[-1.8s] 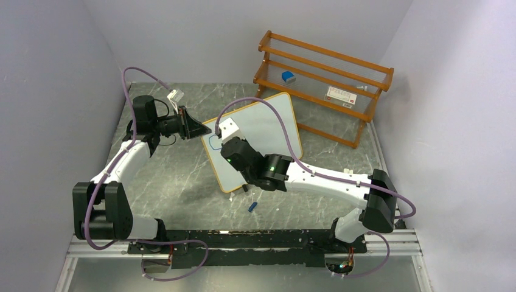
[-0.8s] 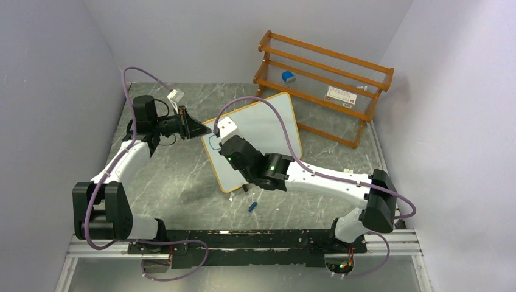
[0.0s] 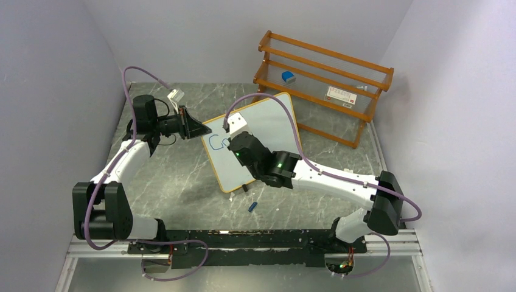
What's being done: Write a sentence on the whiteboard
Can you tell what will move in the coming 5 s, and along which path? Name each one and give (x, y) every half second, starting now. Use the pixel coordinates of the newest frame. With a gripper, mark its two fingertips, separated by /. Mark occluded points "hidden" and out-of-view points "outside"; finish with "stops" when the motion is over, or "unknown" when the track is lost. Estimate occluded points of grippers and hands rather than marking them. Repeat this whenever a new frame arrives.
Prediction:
white marker pen with blue tip: (232, 147) (232, 147) (232, 147) (233, 149) (234, 150) (236, 148) (236, 146) (237, 146) (238, 149) (242, 147) (246, 144)
robot's right gripper: (240, 145)/(242, 144) (239, 145)/(241, 144) (238, 146)/(240, 144) (240, 149)/(242, 148) (243, 149)/(245, 148) (244, 146)/(246, 145) (243, 143)/(245, 142) (244, 145)/(246, 144) (246, 149)/(248, 147) (249, 148)/(251, 147) (250, 143)/(252, 142)

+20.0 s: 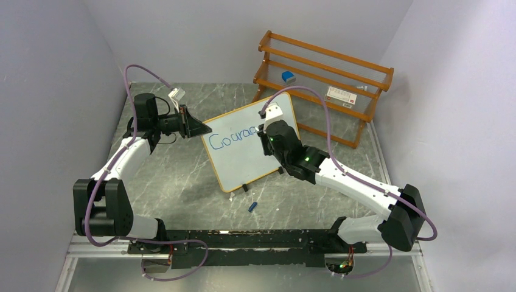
robot's right gripper: (263, 136)/(265, 135) (263, 138)/(265, 137) (265, 143)/(267, 142) (265, 148)/(267, 147) (261, 147)/(263, 147) (268, 139)/(270, 139) (267, 137)/(269, 137) stops

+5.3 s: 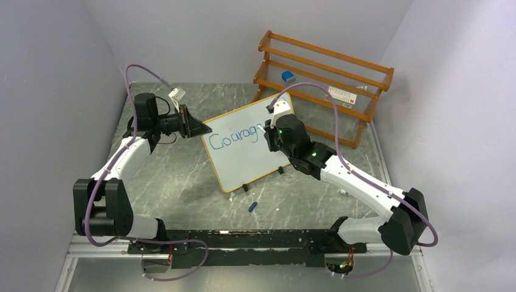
white marker pen with blue tip: (268, 133) (268, 136) (270, 137) (273, 137) (279, 136) (283, 133) (283, 131) stops
robot's right gripper: (266, 134)/(268, 133) (266, 137)/(268, 137) (268, 139)/(270, 138) (271, 138)/(273, 137) (274, 136)/(276, 135) (283, 133)/(285, 132) (279, 131)/(281, 130) stops

